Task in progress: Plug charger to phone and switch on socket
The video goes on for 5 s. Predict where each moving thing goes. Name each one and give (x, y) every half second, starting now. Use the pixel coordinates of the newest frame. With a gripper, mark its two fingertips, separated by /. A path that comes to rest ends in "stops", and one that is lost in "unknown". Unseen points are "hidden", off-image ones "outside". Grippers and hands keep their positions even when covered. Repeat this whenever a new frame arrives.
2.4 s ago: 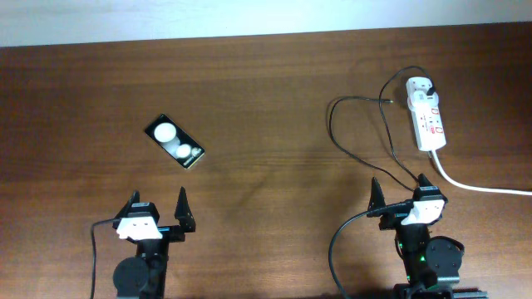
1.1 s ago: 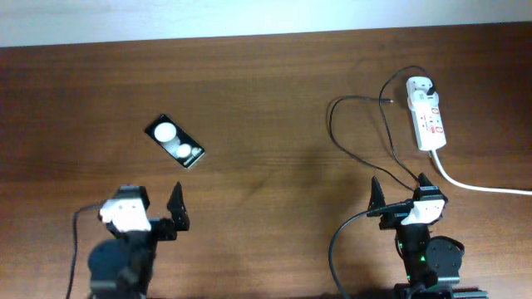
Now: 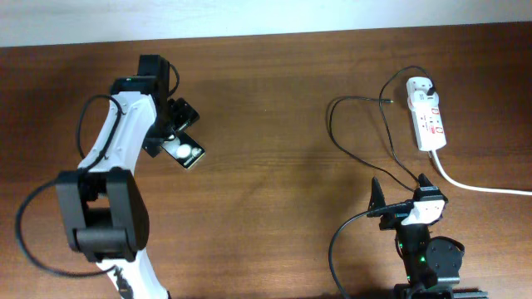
black Galaxy phone: (175, 142) (175, 142) (179, 146) (187, 152) (194, 146) (231, 144) (258, 130) (262, 139) (271, 135) (272, 135) (277, 139)
robot's left gripper: (161, 149)/(189, 125) (163, 154)/(188, 128) (165, 154)/(186, 136) (178, 159)/(200, 144) (181, 155)/(206, 142) (220, 151)/(243, 136) (243, 127)/(269, 117) (252, 145)/(275, 130) (263, 139)/(282, 118) (263, 139)/(283, 118) (269, 143)/(290, 123)
robot's right gripper: (375, 179)/(419, 175) (375, 179)/(419, 175) (375, 179)/(419, 175) (375, 179)/(419, 175) (375, 179)/(419, 175) (375, 179)/(419, 175) (371, 178)/(407, 177) (330, 212)/(341, 207) (311, 170)/(330, 169) (273, 138)/(289, 142) (281, 138)/(283, 138)

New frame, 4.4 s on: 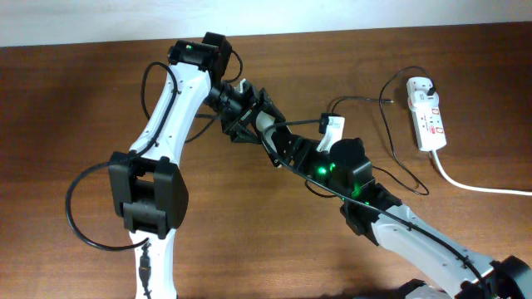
black Galaxy phone: (271, 135) (278, 138) (274, 141) (267, 151) (255, 160) (240, 167) (223, 179) (214, 193) stops
black charger cable: (383, 133) (383, 133) (383, 133) (383, 133) (383, 133) (383, 133) (383, 133) (383, 133) (383, 133) (378, 140) (378, 146)
robot's left gripper: (263, 139)/(283, 118) (269, 142)/(290, 123) (215, 130)/(247, 106) (163, 187)/(197, 164) (232, 184)/(236, 150) (232, 170)/(232, 165) (197, 170)/(197, 170) (210, 183)/(210, 183) stops
robot's right gripper: (274, 136)/(293, 139) (280, 137)/(284, 138) (276, 144)/(277, 144) (271, 155)/(271, 155) (251, 176)/(251, 177) (242, 175)/(243, 175) (252, 183)/(265, 203) (330, 135)/(359, 155) (344, 96)/(357, 105) (290, 156)/(314, 155) (309, 130)/(319, 131)

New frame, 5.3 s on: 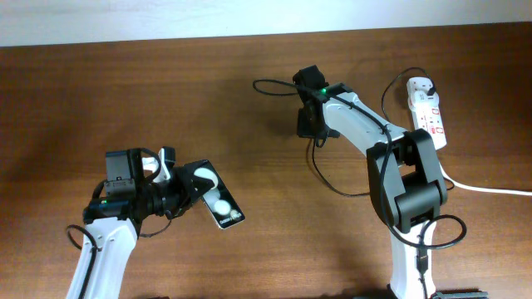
black Galaxy phone: (215, 194) (218, 158) (250, 146) (247, 147) (244, 147) (244, 147) (244, 148) (251, 145) (260, 142) (265, 151) (270, 153)
black charger cable: (382, 147) (384, 169) (364, 184) (363, 184) stops
robot's left gripper: (210, 185)/(210, 184) (214, 148)/(214, 148) (247, 134)/(247, 134) (243, 135)/(243, 135) (242, 136)/(242, 136) (242, 136)/(242, 135) (245, 137)/(245, 137) (257, 142)/(257, 142) (262, 122)/(262, 122) (265, 145)/(273, 143) (208, 145)/(244, 145)
robot's right gripper: (316, 132)/(317, 132) (349, 190)/(350, 190) (276, 225)/(277, 225) (277, 218)/(277, 218) (270, 217)/(271, 217) (264, 207)/(266, 206) (260, 203)/(261, 203) (270, 207)/(284, 198) (316, 225)/(339, 212) (317, 222)/(346, 207) (308, 216)/(347, 201)

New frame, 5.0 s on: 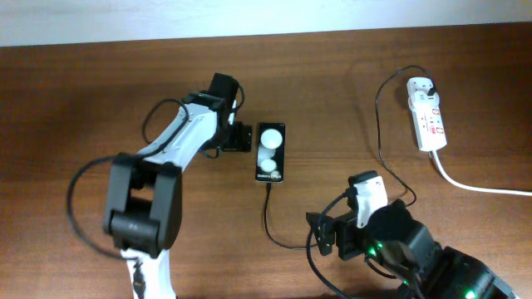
robot's left gripper: (213, 146)/(248, 146) (119, 209)/(175, 207) outside/(117, 285) outside outside outside outside outside stops
robot's right gripper: (309, 216)/(348, 201) (295, 211)/(336, 205) (361, 208)/(361, 209) (440, 143)/(441, 143) (446, 105)/(446, 105) (436, 109)/(436, 109) (432, 112)/(432, 112) (461, 101)/(461, 101) (453, 120)/(504, 147) (448, 151)/(511, 161) (387, 177)/(434, 170)

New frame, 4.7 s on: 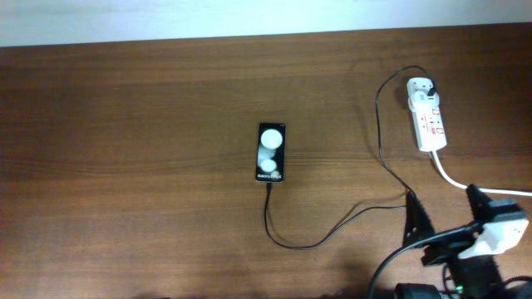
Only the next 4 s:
robot's left gripper: outside outside outside outside (98, 221)/(145, 204) (131, 192)/(176, 188) stops
robot's right gripper: (409, 191)/(466, 185) (380, 173)/(423, 169) (379, 177)/(421, 177) stops

